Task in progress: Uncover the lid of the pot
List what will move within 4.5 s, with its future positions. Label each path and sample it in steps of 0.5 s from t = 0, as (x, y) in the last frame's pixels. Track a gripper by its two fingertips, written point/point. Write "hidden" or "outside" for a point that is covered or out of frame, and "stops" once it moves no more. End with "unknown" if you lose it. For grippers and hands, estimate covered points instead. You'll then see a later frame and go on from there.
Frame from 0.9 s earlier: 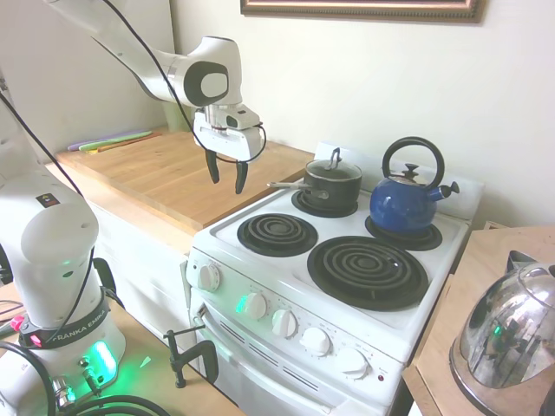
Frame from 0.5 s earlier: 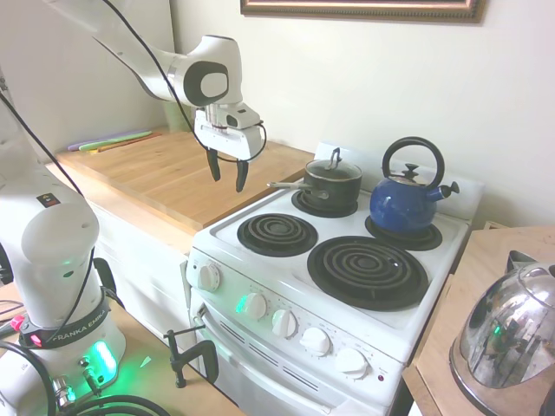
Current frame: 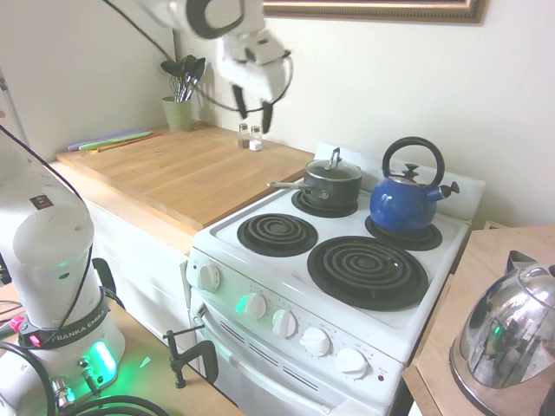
glass pot lid with metal handle: (334, 168) (334, 168) (334, 168) (334, 168) (334, 166) (335, 159) (282, 157) (253, 164) (254, 170) (253, 170)
robot gripper: (245, 119)/(265, 133) (303, 137)/(330, 148) (317, 147)/(339, 156) (327, 156)/(342, 162) (332, 157)/(339, 161) (332, 150)/(337, 152) (280, 149)/(285, 152) (250, 156)/(256, 159) (250, 162)/(256, 165) (250, 161)/(256, 165)

